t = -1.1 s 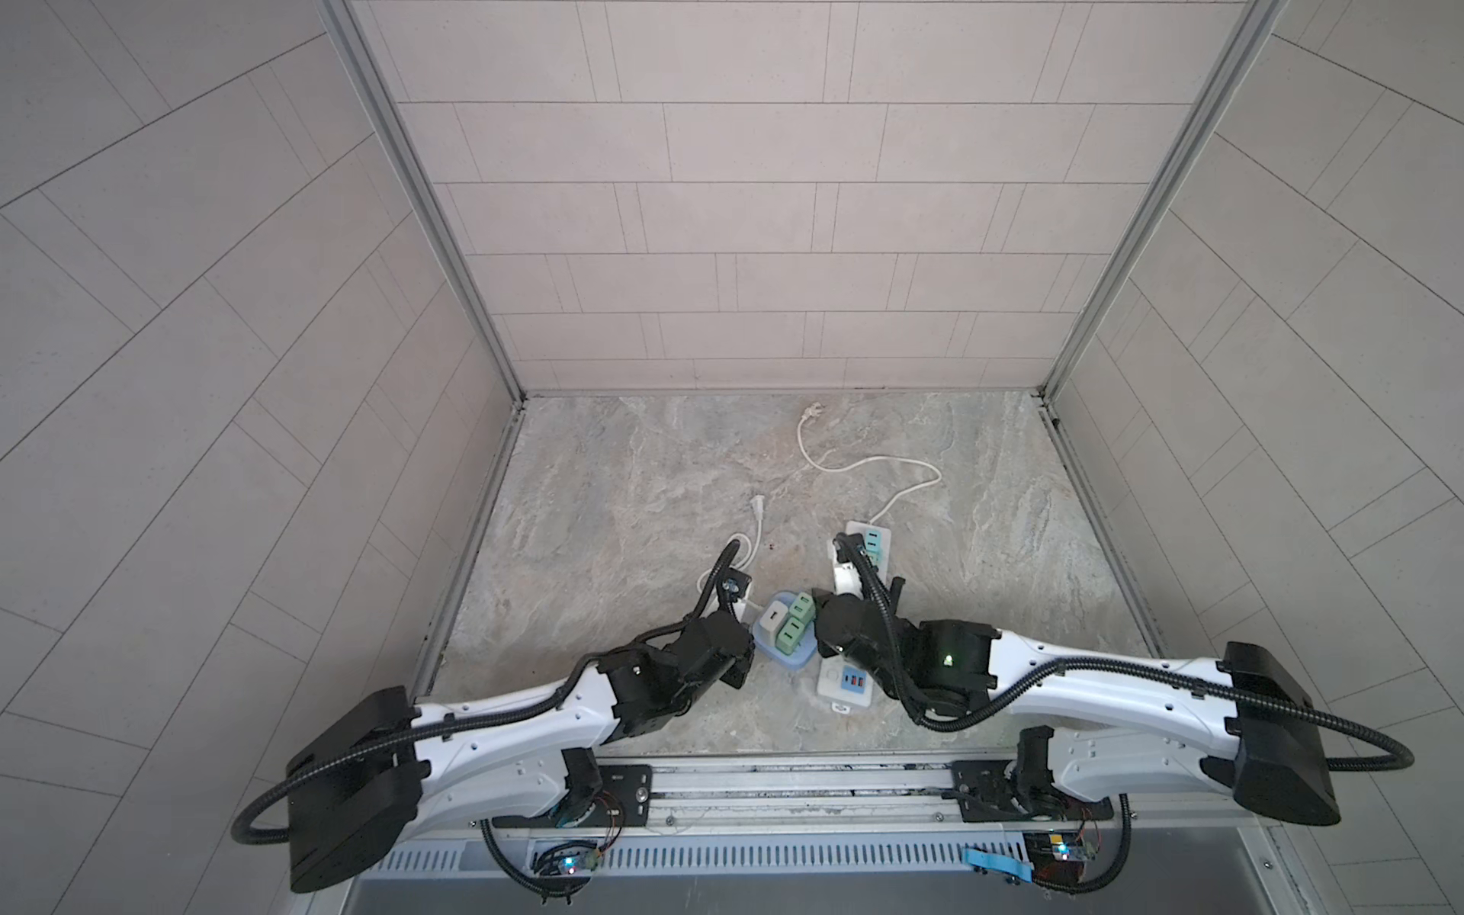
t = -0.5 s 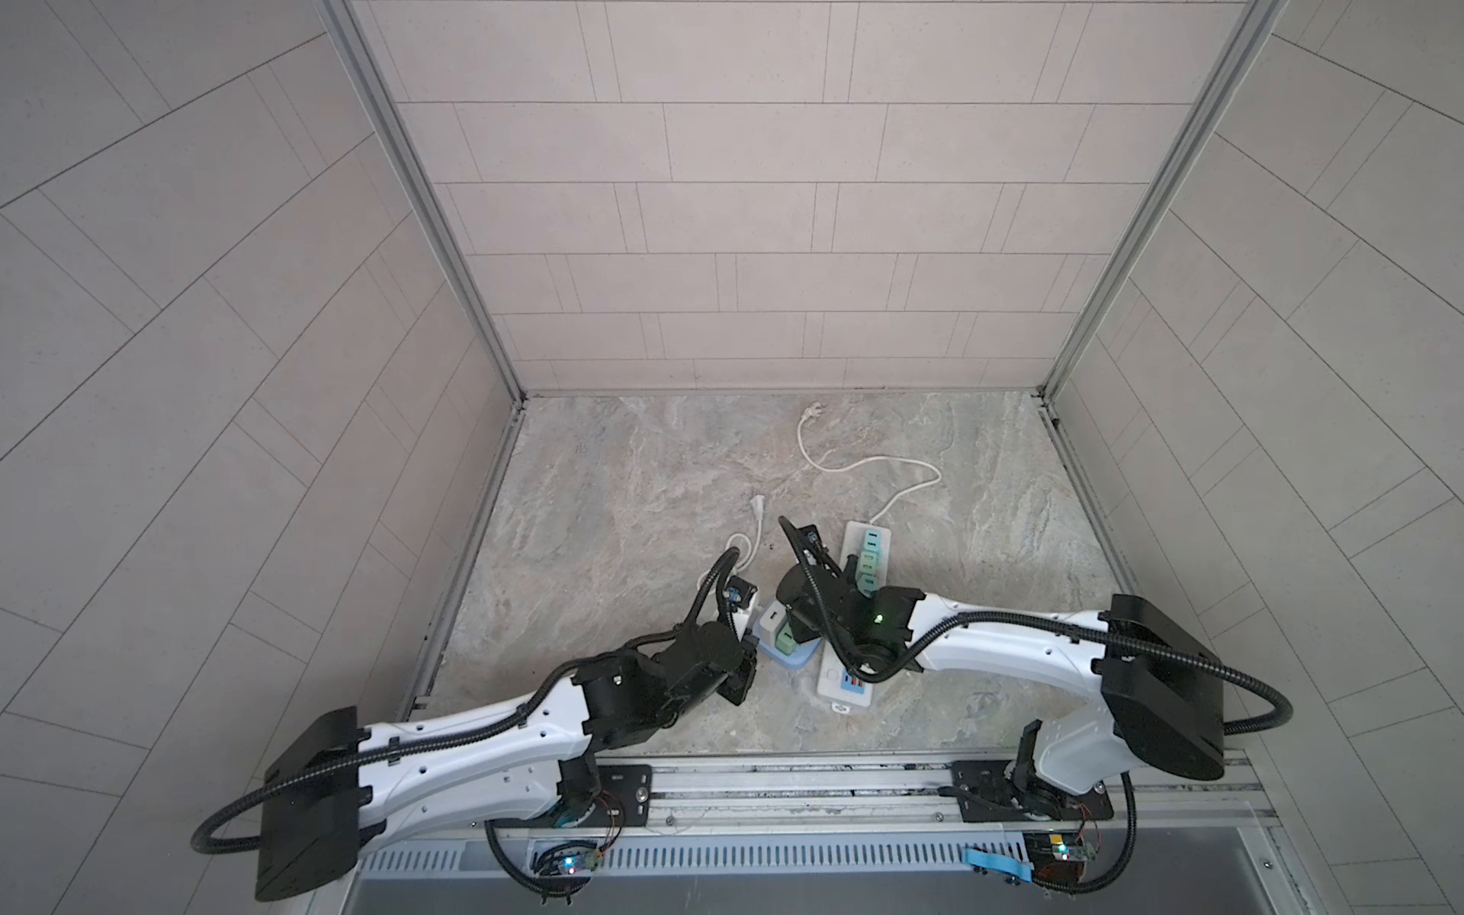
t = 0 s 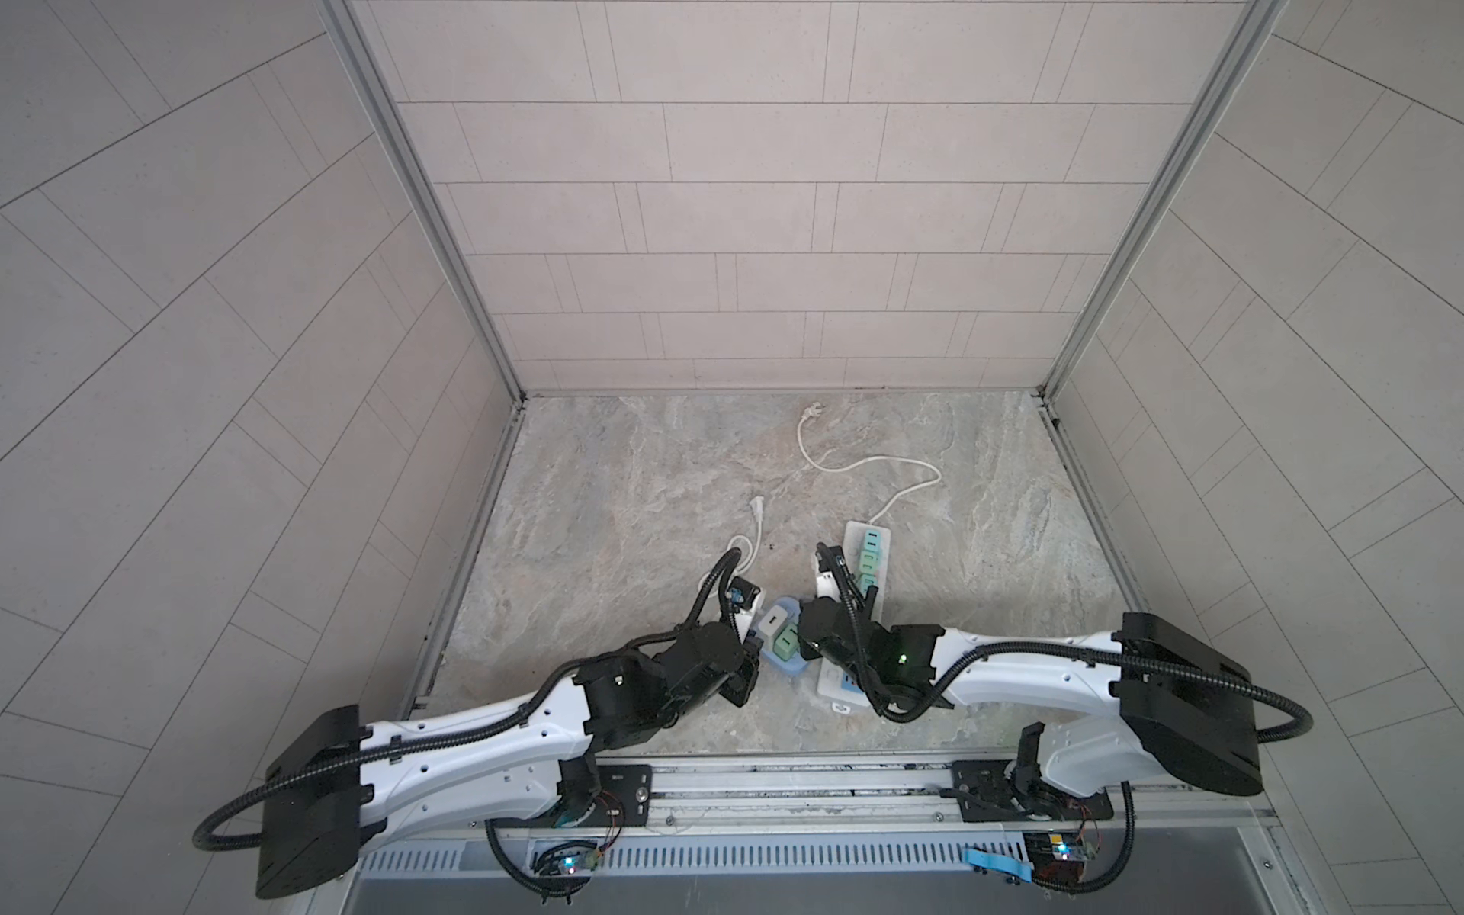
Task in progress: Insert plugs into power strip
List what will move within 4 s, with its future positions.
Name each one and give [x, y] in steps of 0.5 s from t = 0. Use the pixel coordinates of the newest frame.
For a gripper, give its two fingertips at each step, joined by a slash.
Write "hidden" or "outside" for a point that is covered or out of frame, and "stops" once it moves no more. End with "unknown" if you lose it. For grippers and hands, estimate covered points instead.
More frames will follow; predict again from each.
left gripper: [748, 629]/[766, 657] [639, 547]/[690, 552] [533, 575]/[580, 558] [537, 555]/[587, 542] [567, 517]/[627, 512] stops
right gripper: [796, 647]/[805, 622] [867, 550]/[881, 506] [970, 544]/[1016, 536] [971, 530]/[1026, 531] [945, 510]/[1002, 508] stops

